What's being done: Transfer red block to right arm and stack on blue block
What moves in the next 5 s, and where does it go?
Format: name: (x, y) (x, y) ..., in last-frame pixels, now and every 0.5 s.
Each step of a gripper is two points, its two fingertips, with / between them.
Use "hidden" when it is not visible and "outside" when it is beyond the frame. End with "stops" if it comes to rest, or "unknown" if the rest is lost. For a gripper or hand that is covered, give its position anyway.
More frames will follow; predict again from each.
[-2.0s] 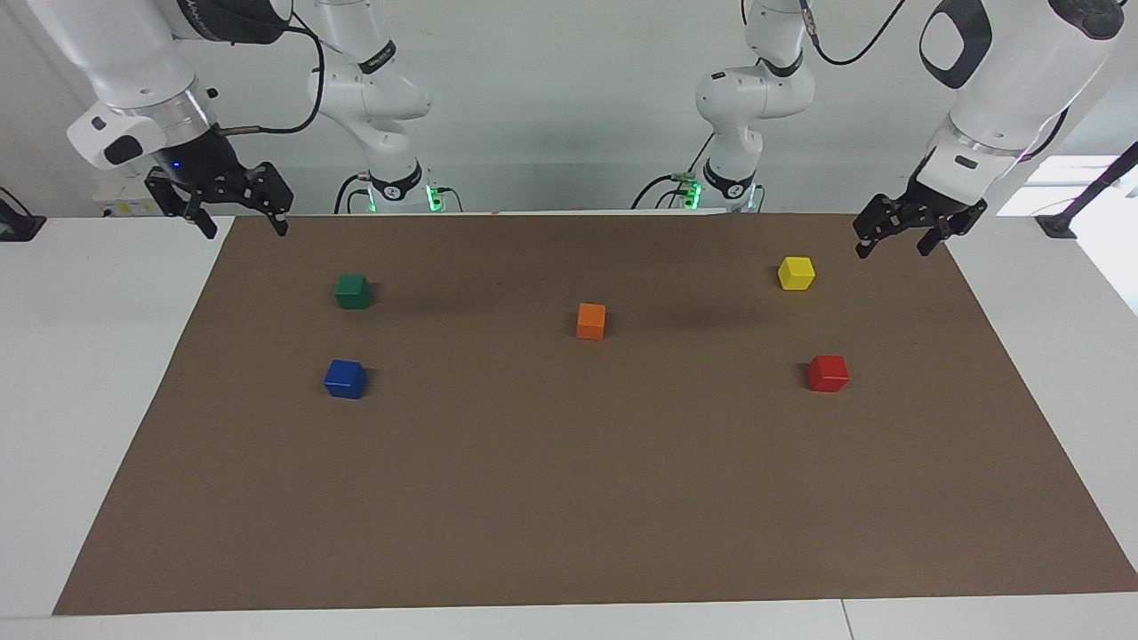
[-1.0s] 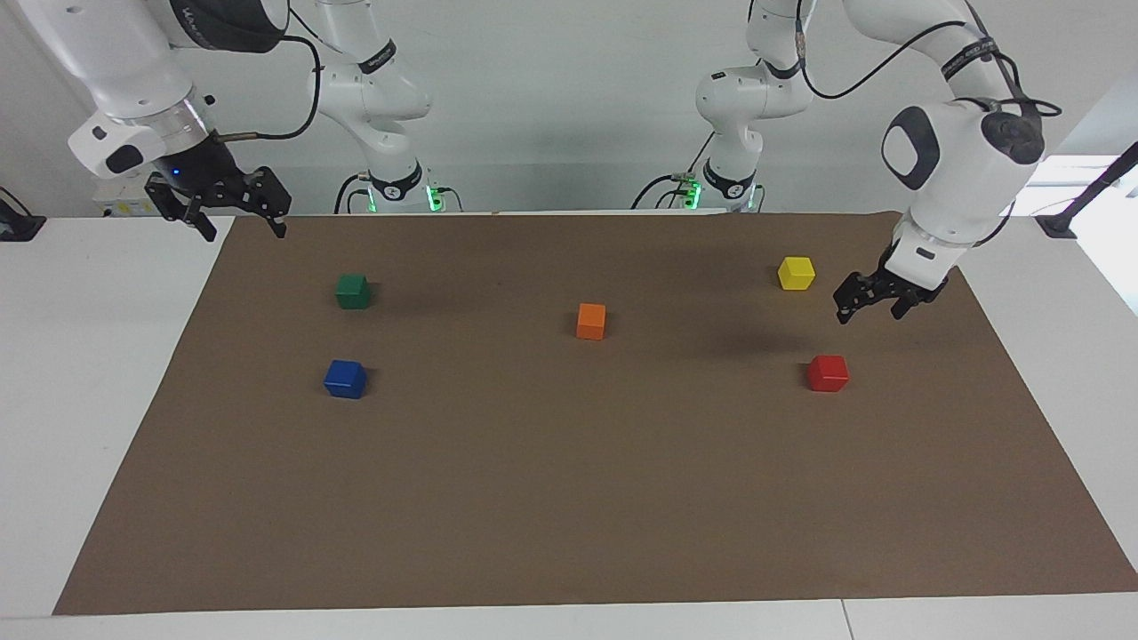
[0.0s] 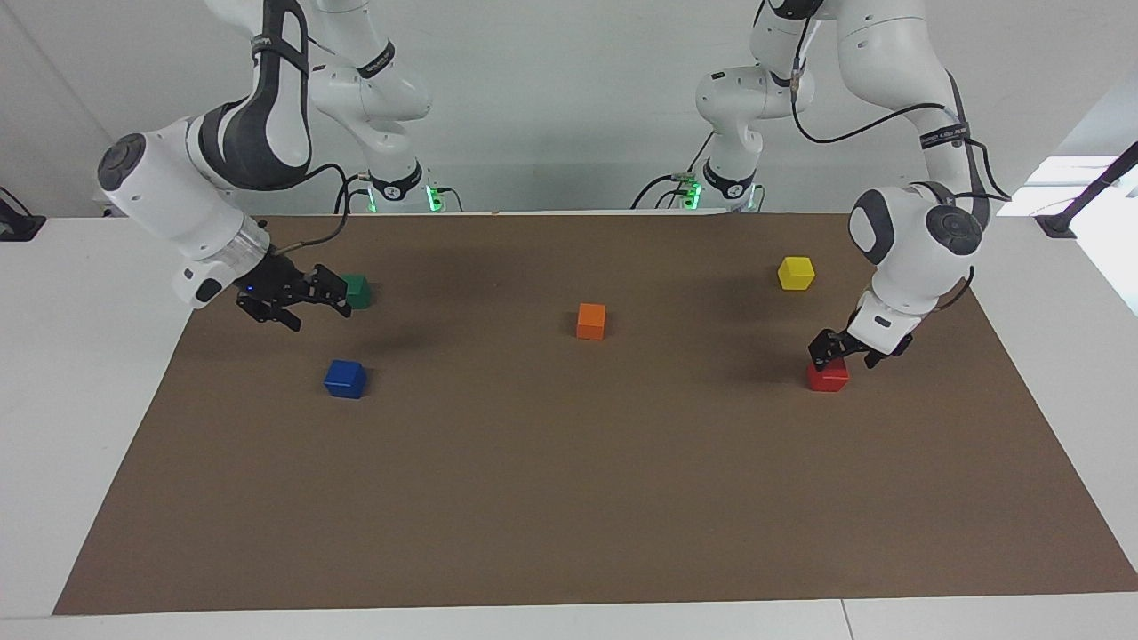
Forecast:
red block: (827, 373) (827, 373) (827, 373) (826, 365) (792, 296) (724, 237) (642, 223) (608, 220) (592, 217) (584, 210) (583, 205)
robot's left gripper: (821, 370)/(868, 366) (814, 377)/(860, 373) (812, 378)/(853, 375) (811, 368)/(836, 363) (796, 310)/(814, 295) (679, 222)/(691, 202) (606, 243)/(607, 220) (592, 241)/(590, 219) (588, 237)/(585, 214) (583, 230)/(580, 206) (580, 227)/(577, 203)
robot's right gripper: (310, 331)/(354, 316) (363, 343)/(392, 320) (412, 345)/(429, 313) (460, 328)/(466, 290) (518, 311)/(510, 272) (545, 283)/(528, 243) (578, 246)/(552, 211) (579, 232)/(548, 199) (583, 245)/(549, 212) (594, 236)/(556, 203) (609, 228)/(571, 197)

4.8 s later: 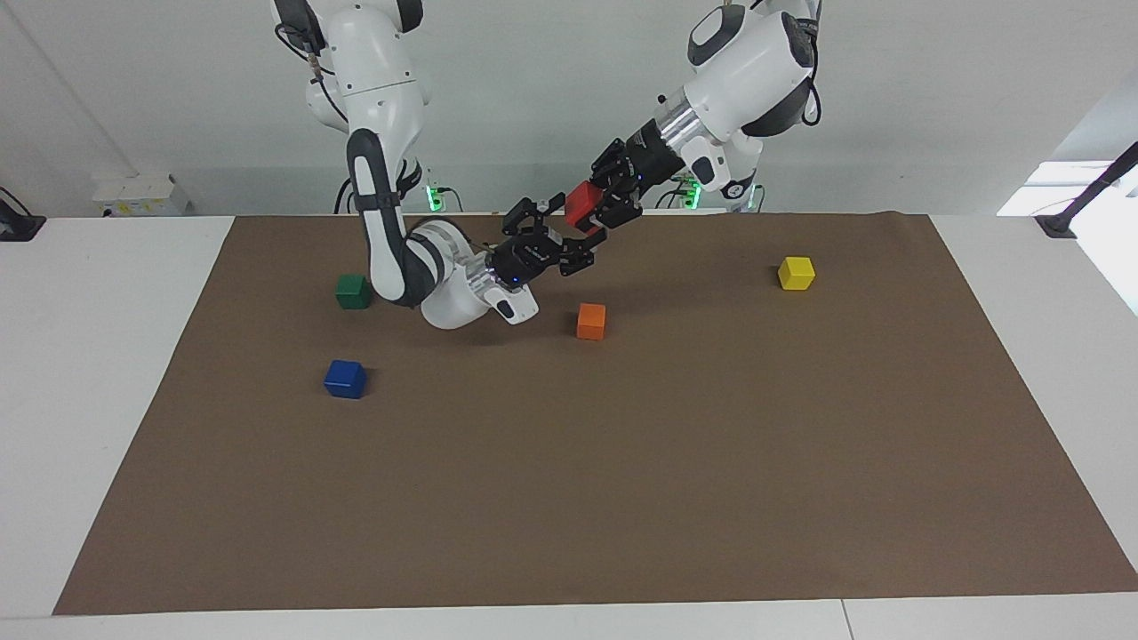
red block: (583, 206) (583, 205) (586, 206) (590, 208) (593, 217) (589, 241) (548, 257) (476, 279) (401, 303) (340, 332) (320, 355)
robot's left gripper: (581, 227)/(577, 204) (580, 227)/(577, 203) (582, 228)/(579, 204) (585, 227)/(580, 194) (679, 217)/(662, 180) (806, 259)/(797, 230) (842, 287)/(864, 260) (876, 299)/(916, 277) (873, 296)/(916, 275) (855, 296)/(899, 276) (850, 303)/(900, 291)
robot's right gripper: (608, 229)/(569, 197) (609, 224)/(577, 198) (607, 217)/(584, 198) (608, 217)/(585, 197) (612, 219)/(589, 199) (609, 256)/(597, 231) (557, 273)/(560, 246) (480, 292)/(495, 269) (390, 316)/(417, 304) (320, 338)/(351, 337) (311, 360)/(340, 362)

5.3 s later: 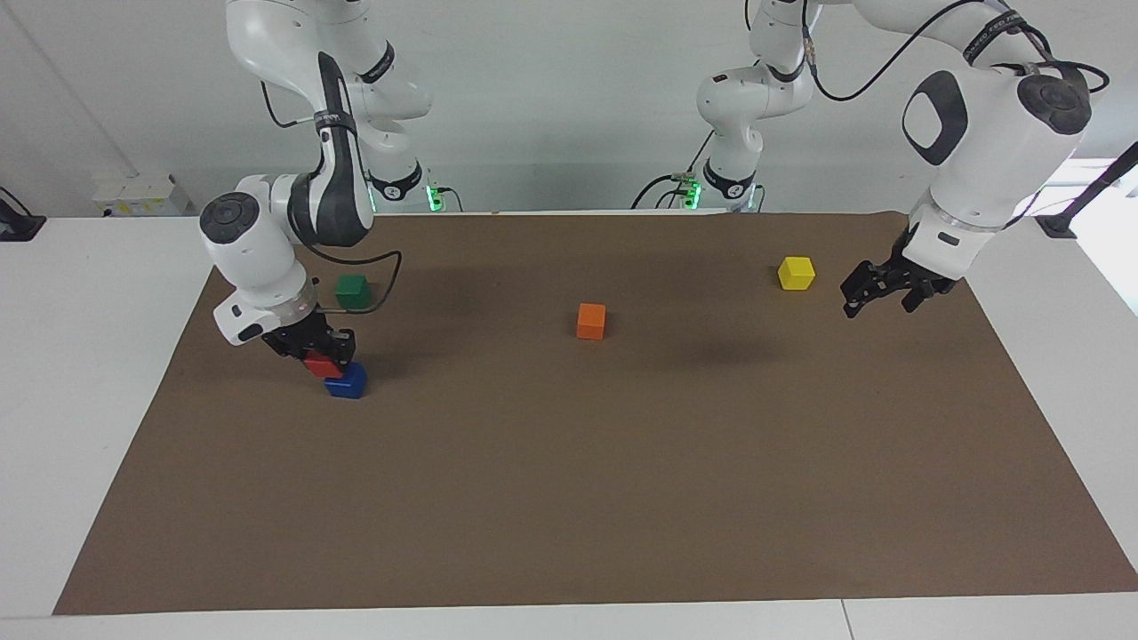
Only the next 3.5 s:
robot's left gripper: (853, 313)/(907, 307) (841, 320)/(895, 315) (840, 307)/(894, 302) (839, 280)/(892, 275) (857, 266)/(912, 260) stops
robot's right gripper: (312, 366)/(341, 368) (314, 371)/(343, 374) (320, 372)/(349, 375) (316, 377)/(355, 381) (308, 369)/(358, 374) (280, 341)/(335, 346) (240, 273)/(304, 270) (229, 232)/(292, 229)

